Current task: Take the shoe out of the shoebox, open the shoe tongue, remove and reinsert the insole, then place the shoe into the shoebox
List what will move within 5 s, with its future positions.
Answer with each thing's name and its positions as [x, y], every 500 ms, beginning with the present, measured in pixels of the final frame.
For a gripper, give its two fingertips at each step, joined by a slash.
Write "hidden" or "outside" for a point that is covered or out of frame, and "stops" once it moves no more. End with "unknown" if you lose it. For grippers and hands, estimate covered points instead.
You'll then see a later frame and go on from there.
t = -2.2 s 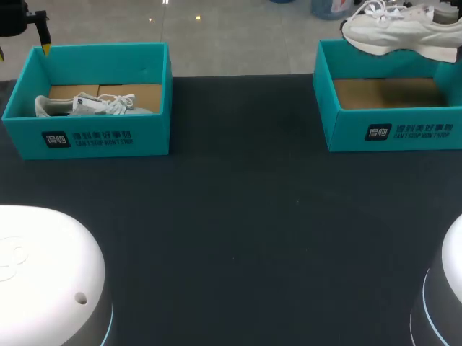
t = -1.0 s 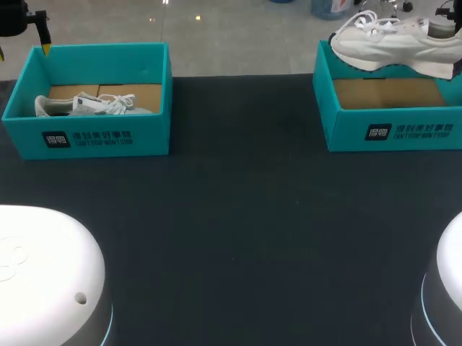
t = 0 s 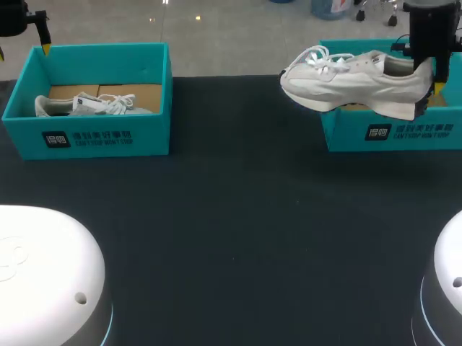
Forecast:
white sneaker: [358, 84] [339, 107] [326, 123] [313, 143] [290, 168] [269, 182] [266, 184] [263, 186] [262, 197] [264, 203] [265, 205]
right gripper: [427, 94]/[436, 95] [411, 117]/[418, 119] [399, 134]/[407, 135] [387, 154]/[395, 155] [365, 177]/[374, 179] [342, 192]/[351, 194] [335, 196]/[343, 198] [327, 200]/[335, 201] [323, 208]/[331, 210] [323, 217]/[331, 219] [304, 207]/[338, 216]

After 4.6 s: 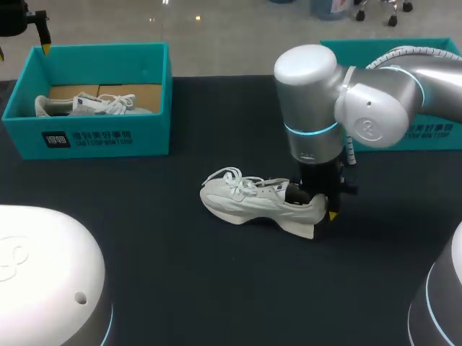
right gripper: [323, 218]/[331, 221] [300, 204]/[340, 215] [288, 192]/[333, 196] [285, 192]/[329, 186] [293, 187]/[325, 175] [304, 176]/[319, 159] [315, 164]/[313, 142] [326, 160]/[320, 134] [337, 156]/[330, 128] [352, 167]/[346, 135] [366, 175]/[360, 141]

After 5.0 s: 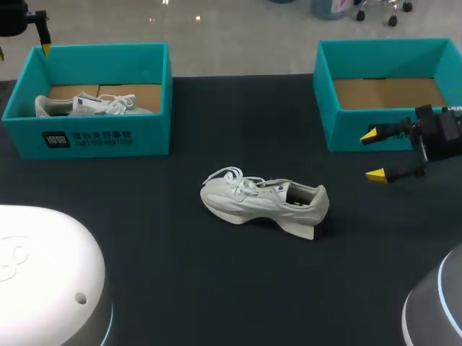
right gripper: [366, 175]/[360, 141] [371, 185]/[364, 149] [376, 194]/[368, 158] [381, 204]/[372, 167] [382, 204]/[372, 168] [381, 205]/[372, 168] [374, 209]/[367, 172] [361, 215]/[360, 179] [349, 222]/[353, 187] [334, 225]/[342, 190] [320, 227]/[331, 194]

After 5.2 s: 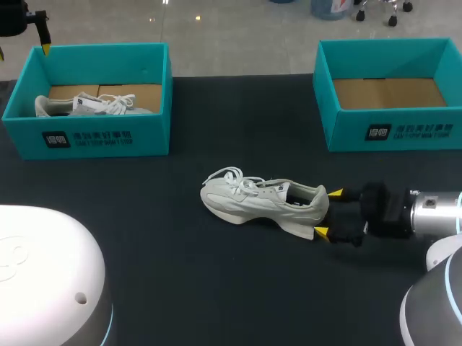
white sneaker: [265, 205] [265, 205] [265, 204] [267, 202] [274, 202] [281, 203] [279, 206] [276, 207] stops
left gripper: [2, 61]/[47, 55] [2, 61]/[47, 55] [2, 61]/[47, 55] [2, 61]/[47, 55] [2, 61]/[47, 55] [2, 61]/[47, 55] [2, 61]/[47, 55] [2, 61]/[47, 55] [7, 63]/[49, 53] [14, 64]/[52, 49] [20, 66]/[55, 45]
right gripper: [314, 228]/[327, 195] [303, 224]/[316, 191] [300, 224]/[312, 194] [305, 220]/[315, 191] [313, 217]/[320, 188] [322, 215]/[327, 185] [321, 219]/[325, 188] [318, 220]/[322, 189] stops

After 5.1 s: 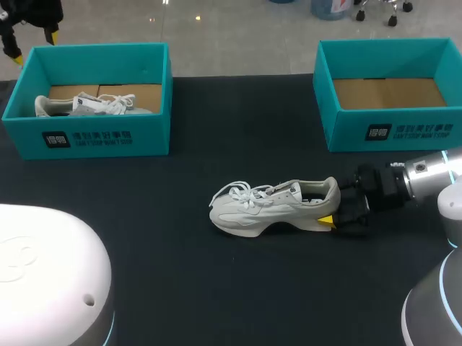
left gripper: [22, 66]/[56, 45] [74, 85]/[87, 55] [90, 84]/[86, 52] [93, 81]/[86, 50] [127, 89]/[108, 67] [162, 97]/[130, 85] [195, 110]/[154, 103] [197, 111]/[157, 104] [221, 120]/[178, 123] [252, 141]/[208, 142] [283, 162]/[239, 161]

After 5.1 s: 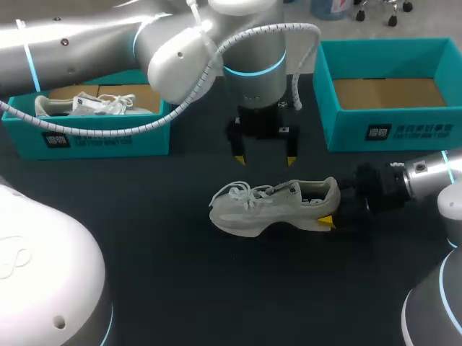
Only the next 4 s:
left gripper: [289, 167]/[245, 165] [291, 167]/[245, 165] [291, 167]/[245, 165] [296, 177]/[251, 174] [303, 189]/[259, 186] [303, 196]/[260, 194] [294, 195]/[251, 195] [279, 196]/[256, 197] [270, 194]/[263, 194]

